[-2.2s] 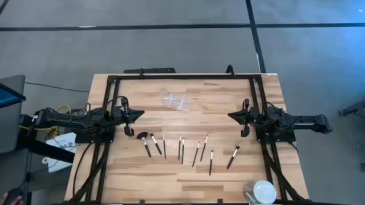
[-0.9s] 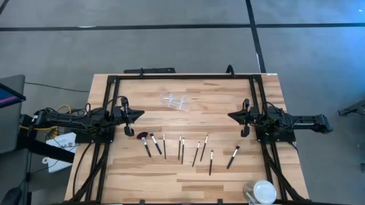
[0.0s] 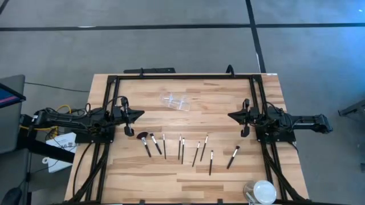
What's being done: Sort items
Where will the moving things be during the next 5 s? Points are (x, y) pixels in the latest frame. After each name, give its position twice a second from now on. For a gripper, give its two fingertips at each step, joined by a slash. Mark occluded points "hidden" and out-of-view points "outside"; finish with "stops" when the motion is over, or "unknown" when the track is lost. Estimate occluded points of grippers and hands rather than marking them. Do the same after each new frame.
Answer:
robot's left gripper: (145, 112)/(145, 112) (145, 112)/(145, 112) (144, 112)/(144, 112) (145, 112)/(145, 112) (146, 115)/(146, 115) (152, 114)/(152, 119) stops
robot's right gripper: (228, 115)/(228, 115) (228, 115)/(228, 115) (228, 115)/(228, 115) (228, 115)/(228, 115) (228, 115)/(228, 115) (229, 113)/(229, 113) (234, 108)/(234, 108) (235, 108)/(235, 108) (235, 114)/(235, 111) (223, 139)/(222, 135) (237, 154)/(236, 150)

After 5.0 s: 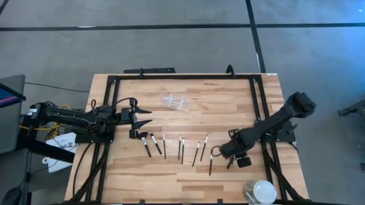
angled makeup brush: (233, 157) (233, 157) (225, 151) (215, 143) (195, 130) (173, 119) (170, 120) (168, 119) (167, 117) (165, 113) (164, 108)
robot's left gripper: (152, 113)/(152, 120) (152, 113)/(152, 120) (152, 113)/(152, 120) (155, 115)/(155, 121) (165, 117)/(165, 122) (167, 113)/(168, 117) (169, 121)/(170, 124) (169, 122)/(169, 124) (169, 120)/(169, 121) (166, 106)/(166, 107) (166, 110)/(166, 111)
robot's right gripper: (237, 154)/(236, 150) (235, 154)/(233, 149) (237, 154)/(236, 150) (232, 148)/(232, 147) (194, 121)/(194, 120) (176, 116)/(175, 115) (172, 116)/(172, 116) (170, 115)/(169, 115) (173, 116)/(172, 114) (184, 106)/(186, 101) (171, 110)/(172, 103)

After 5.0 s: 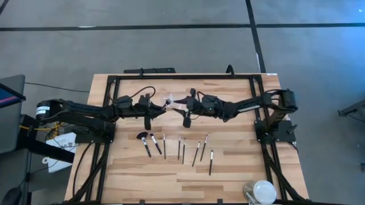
angled makeup brush: (164, 108) (165, 110) (165, 112) (166, 112) (173, 107) (186, 99) (185, 101) (186, 102) stops
robot's left gripper: (166, 110)/(166, 111) (167, 114)/(167, 115) (167, 113)/(167, 115) (167, 113)/(167, 115) (166, 106)/(167, 111) (166, 106)/(167, 111) (162, 116)/(163, 119) (152, 139)/(154, 142) (147, 148)/(149, 150) (146, 144)/(148, 145) (144, 138)/(146, 140)
robot's right gripper: (172, 109)/(173, 103) (165, 114)/(166, 104) (165, 114)/(165, 107) (165, 110)/(165, 109) (170, 103)/(170, 103) (184, 93)/(184, 93) (184, 94)/(185, 92) stops

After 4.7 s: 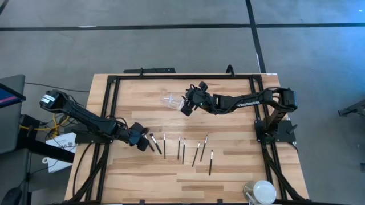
fan makeup brush: (147, 140) (147, 136) (147, 136) (147, 136) (147, 136) (148, 137) (148, 136) (148, 135) (149, 134) (148, 125) (158, 107)
medium makeup brush: (156, 143) (156, 143) (156, 143) (156, 143) (163, 137) (168, 133) stops
thin makeup brush: (164, 146) (164, 146) (164, 146) (164, 146) (170, 143) (175, 140) stops
robot's left gripper: (144, 143)/(147, 144) (144, 137)/(146, 139) (147, 135)/(148, 137) (147, 132)/(146, 139) (148, 136)/(148, 139) (149, 137)/(148, 138) (149, 136)/(149, 137) (150, 135)/(150, 135) (150, 135)/(150, 136) (149, 144)/(149, 147) (149, 133)/(150, 136)
robot's right gripper: (182, 96)/(186, 91) (181, 98)/(184, 93) (172, 115)/(173, 109) (172, 113)/(174, 107) (172, 115)/(173, 110) (157, 135)/(156, 129) (153, 140)/(153, 135) (155, 138)/(155, 134) (156, 136)/(156, 135) (153, 131)/(153, 130) (166, 107)/(166, 106)

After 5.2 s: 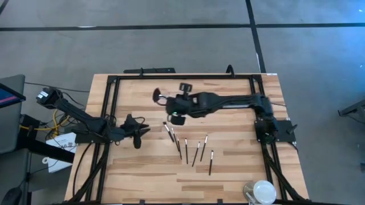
fan makeup brush: (164, 97) (160, 104) (152, 106) (149, 106) (150, 106) (152, 104) (158, 95) (162, 95) (163, 95) (164, 95) (170, 92)
medium makeup brush: (168, 132) (168, 132) (168, 132) (168, 132) (168, 132) (168, 132) (168, 132) (168, 132) (168, 132) (173, 130) (175, 129)
robot's left gripper: (149, 126)/(150, 129) (151, 108)/(152, 111) (154, 105)/(155, 108) (155, 105)/(155, 108) (155, 107)/(155, 108) (155, 103)/(156, 105) (161, 92)/(162, 93) (164, 94)/(166, 96) (163, 91)/(165, 94) (162, 95)/(165, 99) (163, 106)/(165, 110)
robot's right gripper: (175, 101)/(175, 100) (168, 106)/(169, 105) (158, 111)/(158, 109) (156, 112)/(157, 111) (157, 113)/(157, 111) (163, 110)/(164, 103) (172, 113)/(174, 105) (170, 130)/(172, 125) (165, 131)/(168, 125) (168, 128)/(171, 123) (175, 125)/(177, 119)

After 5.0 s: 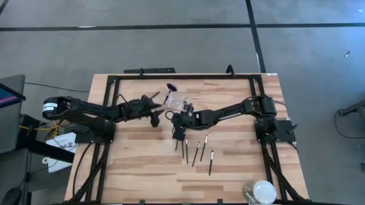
medium makeup brush: (175, 129) (175, 127) (174, 126) (172, 126) (168, 128) (168, 128) (167, 124) (164, 121) (162, 124) stops
robot's left gripper: (163, 106)/(165, 110) (165, 117)/(167, 122) (165, 117)/(167, 122) (161, 124)/(163, 127) (162, 125)/(164, 128) (164, 131)/(165, 135) (164, 126)/(164, 130) (158, 123)/(160, 126) (154, 119)/(157, 121) (157, 114)/(160, 116) (160, 116)/(163, 118)
robot's right gripper: (175, 125)/(177, 119) (177, 131)/(176, 125) (178, 126)/(177, 122) (174, 125)/(173, 120) (167, 127)/(165, 119) (170, 126)/(167, 119) (170, 125)/(167, 119) (167, 128)/(165, 123) (164, 139)/(163, 135) (166, 135)/(165, 131) (185, 123)/(185, 118)

